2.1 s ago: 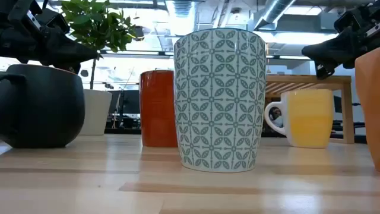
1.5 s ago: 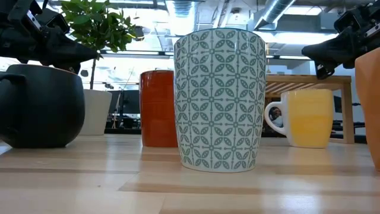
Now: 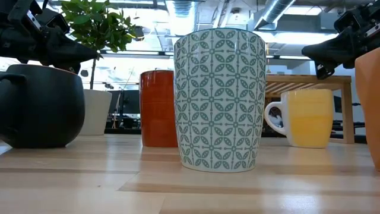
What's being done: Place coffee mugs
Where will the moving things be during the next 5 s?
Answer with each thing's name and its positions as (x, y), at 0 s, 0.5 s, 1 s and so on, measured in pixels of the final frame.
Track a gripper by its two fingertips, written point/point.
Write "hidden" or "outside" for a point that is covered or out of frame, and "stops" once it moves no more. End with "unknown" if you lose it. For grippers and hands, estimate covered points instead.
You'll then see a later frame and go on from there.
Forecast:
orange mug: (378, 108) (378, 108) (378, 108) (378, 108) (378, 108) (378, 108) (378, 108) hidden hidden (274, 34) (281, 58)
robot's right gripper: (303, 52)/(301, 54) (303, 52)/(301, 54) outside outside outside outside outside outside outside (288, 35)/(290, 36) (291, 56)/(293, 56)

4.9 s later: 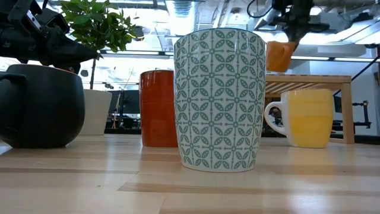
orange mug: (280, 56) (284, 67) stops
robot's left gripper: (95, 54)/(95, 54) (95, 54)/(95, 54) (95, 54)/(95, 54) (95, 54)/(95, 54) (95, 54)/(95, 54) (95, 54)/(95, 54) (98, 23)/(98, 23) (133, 20)/(133, 20) (157, 56)/(159, 53) (142, 87)/(153, 80) (142, 105)/(155, 99)
robot's right gripper: (291, 52)/(292, 52) (294, 65)/(295, 65) (290, 66)/(299, 66) (285, 64)/(296, 64) (280, 44)/(290, 47) outside outside outside outside outside outside

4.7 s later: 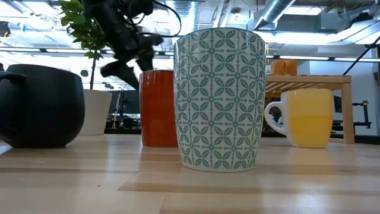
pink patterned mug: hidden hidden hidden (159, 46) (192, 24) hidden hidden hidden hidden hidden hidden
robot's left gripper: (144, 91)/(155, 85) (143, 107)/(156, 102) (142, 116)/(149, 114) (153, 52)/(153, 52) (189, 25)/(189, 25) (206, 57)/(206, 57) (203, 60)/(204, 60) (205, 59)/(210, 57) (208, 56)/(215, 53) (206, 39)/(213, 34) outside

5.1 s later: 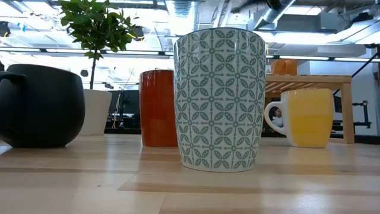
pink patterned mug: hidden hidden hidden (250, 35) (292, 28) (298, 45) (300, 56) (300, 58) stops
robot's right gripper: (228, 3)/(237, 14) (224, 45)/(235, 50) (226, 56)/(233, 59) (264, 32)/(265, 33) (300, 32)/(302, 32) (313, 44)/(316, 44) (311, 52)/(313, 51) (310, 52)/(314, 52) (309, 52)/(314, 52) (308, 53)/(318, 52) (303, 51)/(317, 51)

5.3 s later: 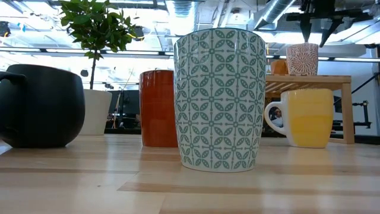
black mug: (39, 106) (39, 106) (39, 106) (39, 106) (39, 106) (43, 105) (85, 79) (149, 37) (192, 21) (194, 30) (198, 33)
robot's left gripper: outside outside outside (9, 37)/outside (41, 70)/(45, 64) (46, 87)/(51, 84) (62, 72)/(62, 72) (135, 8)/(135, 8) (194, 24)/(194, 24) (201, 47)/(202, 47) (208, 44)/(211, 44)
robot's right gripper: (305, 48)/(320, 48) (275, 14)/(284, 21) outside outside outside outside outside outside outside stops

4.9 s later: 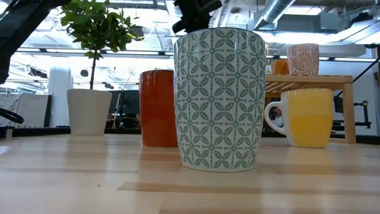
robot's left gripper: (207, 45)/(209, 44) (196, 28)/(202, 25) outside (183, 31)/(184, 29) (198, 51)/(198, 51) (206, 61)/(206, 61) (217, 65)/(217, 65) (221, 62)/(221, 62) (205, 33)/(205, 33) outside outside
robot's right gripper: outside outside outside outside outside outside outside outside outside/(252, 7) (239, 33)/(249, 37) (238, 51)/(249, 53)

